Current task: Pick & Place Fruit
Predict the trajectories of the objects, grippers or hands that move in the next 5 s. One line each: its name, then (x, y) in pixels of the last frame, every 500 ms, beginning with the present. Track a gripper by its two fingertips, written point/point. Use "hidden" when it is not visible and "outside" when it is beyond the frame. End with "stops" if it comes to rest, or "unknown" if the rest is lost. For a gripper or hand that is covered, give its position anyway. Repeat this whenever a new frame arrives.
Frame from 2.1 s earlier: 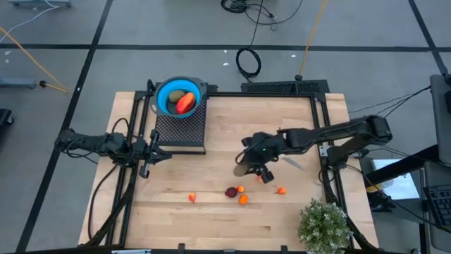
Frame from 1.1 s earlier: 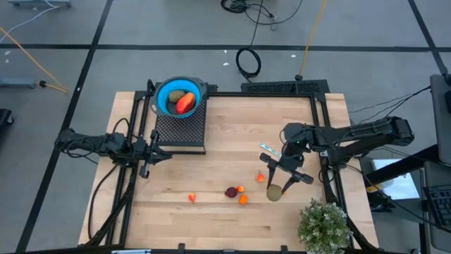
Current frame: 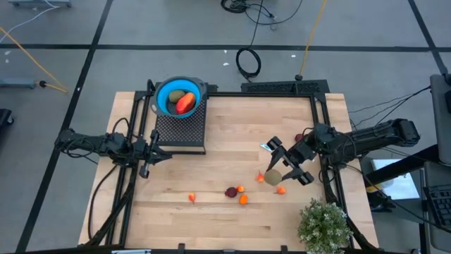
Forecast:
brown kiwi: (273, 177) (263, 167) (253, 157) (243, 150) (239, 154) (238, 156) (238, 161) (239, 156) (239, 152) stops
robot's left gripper: (172, 156)/(172, 158) (172, 156)/(172, 157) (172, 152)/(172, 154) (183, 149)/(183, 150) (200, 152)/(200, 153) (218, 159)/(218, 160) (225, 163)/(225, 164) (225, 158)/(226, 164) (228, 149)/(231, 162) (229, 146)/(233, 160) (238, 144)/(242, 158)
robot's right gripper: (277, 181)/(268, 171) (259, 165)/(255, 154) (247, 156)/(248, 145) (243, 155)/(245, 145) (237, 158)/(239, 148) (237, 162)/(239, 152) (238, 166)/(240, 156) (238, 163)/(240, 154) (238, 156)/(241, 147) stops

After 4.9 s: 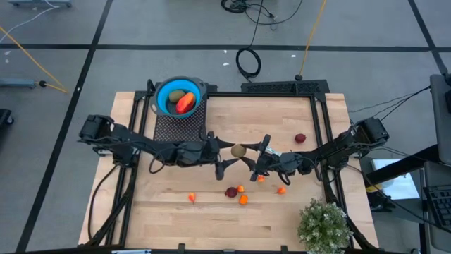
brown kiwi: (238, 151) (238, 151) (238, 151) (234, 145) (231, 141) (232, 148) (234, 158) (222, 185) (216, 196) (218, 196) (225, 171)
robot's left gripper: (235, 145)/(239, 159) (238, 143)/(242, 157) (238, 146)/(240, 154) (234, 142)/(238, 151) (230, 136)/(234, 145) (229, 134)/(233, 144) (234, 148)/(234, 158) (225, 183)/(217, 193) (210, 204)/(198, 211) (213, 203)/(202, 211) (230, 164)/(222, 176)
robot's right gripper: (237, 155)/(240, 145) (237, 155)/(240, 146) (237, 156)/(240, 146) (239, 155)/(243, 142) (245, 154)/(248, 145) (246, 164)/(246, 163) (257, 170)/(257, 169) (271, 176)/(271, 176) (278, 174)/(277, 174) stops

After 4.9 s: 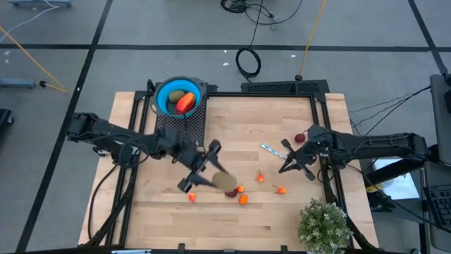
brown kiwi: (224, 181) (228, 130) (224, 89) (198, 80) (174, 85) (175, 90) (179, 90) (179, 91) (180, 92) hidden hidden
robot's left gripper: (227, 175)/(218, 187) (233, 122)/(229, 132) (224, 82)/(224, 88) (195, 76)/(202, 80) (172, 82)/(180, 87) (173, 87)/(180, 90) (177, 88)/(184, 92) (179, 89)/(186, 93) (174, 86)/(184, 92) (173, 90)/(182, 96) (191, 111)/(195, 121)
robot's right gripper: (279, 172)/(279, 172) (285, 168)/(285, 168) (280, 152)/(280, 152) stops

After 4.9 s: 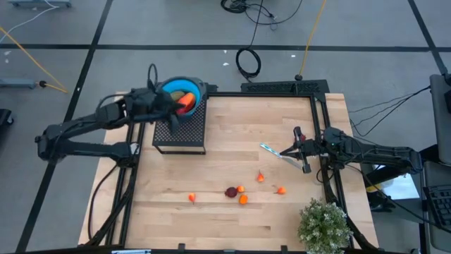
robot's left gripper: (187, 106)/(192, 116) (199, 131)/(202, 140) (202, 156)/(202, 157) (196, 184)/(196, 184) (193, 191)/(194, 191) (191, 187)/(191, 187) (192, 186)/(192, 186) (189, 193)/(189, 193) (188, 199)/(188, 199) (185, 197)/(193, 199) (183, 196)/(195, 198)

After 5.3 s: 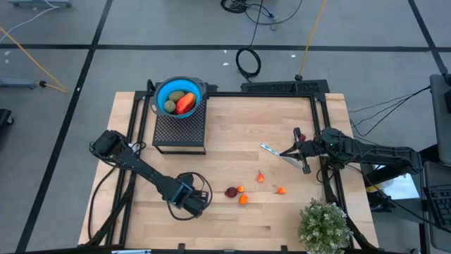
small red-yellow pear: hidden hidden hidden hidden hidden (210, 206) (207, 228) (205, 250) (212, 228) (214, 229) (212, 207)
robot's left gripper: (183, 195)/(195, 197) (185, 195)/(194, 197) (186, 196)/(194, 197) (188, 196)/(194, 197) (190, 194)/(195, 196) (213, 204)/(213, 211) (212, 244)/(207, 251) (208, 252)/outside (217, 226)/(215, 235) (219, 226)/(217, 235) (214, 205)/(215, 211)

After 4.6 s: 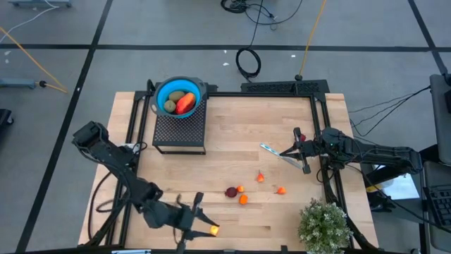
small red-yellow pear: (214, 230) (212, 201) (212, 174) (208, 144) (191, 108) (181, 92) (178, 88) hidden hidden hidden (173, 88)
robot's left gripper: (218, 229)/(216, 237) (212, 197)/(214, 204) (214, 172)/(216, 178) (213, 141)/(215, 147) (189, 103)/(193, 108) (177, 84)/(182, 88) (176, 87)/(180, 91) (175, 91)/(178, 95) (171, 89)/(175, 93) stops

